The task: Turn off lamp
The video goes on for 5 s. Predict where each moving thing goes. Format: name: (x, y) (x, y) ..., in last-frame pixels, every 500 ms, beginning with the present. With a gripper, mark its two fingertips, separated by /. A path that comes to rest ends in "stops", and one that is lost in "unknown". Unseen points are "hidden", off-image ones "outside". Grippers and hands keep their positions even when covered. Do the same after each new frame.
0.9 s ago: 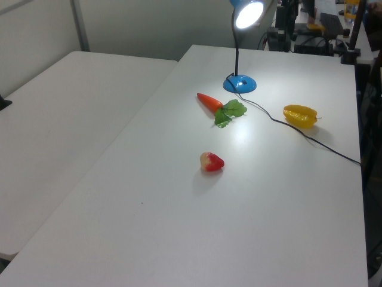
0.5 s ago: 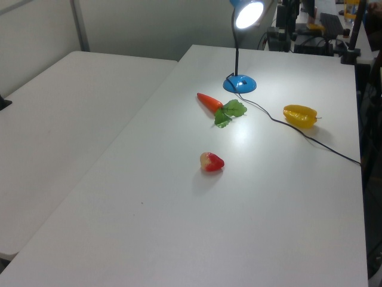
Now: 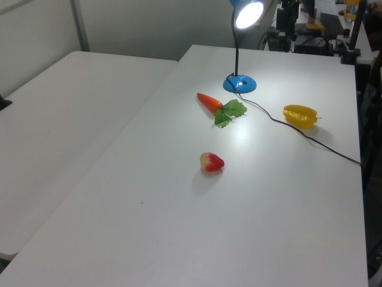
gripper: (291, 35)/(283, 43) (284, 43)/(283, 43) (273, 44)/(273, 44) (265, 56)/(265, 56) (255, 72)/(255, 72) (248, 75)/(248, 75) (244, 76)/(244, 76) (245, 81)/(245, 81) (247, 82)/(247, 82) (252, 89)/(252, 89) (254, 81)/(253, 82)

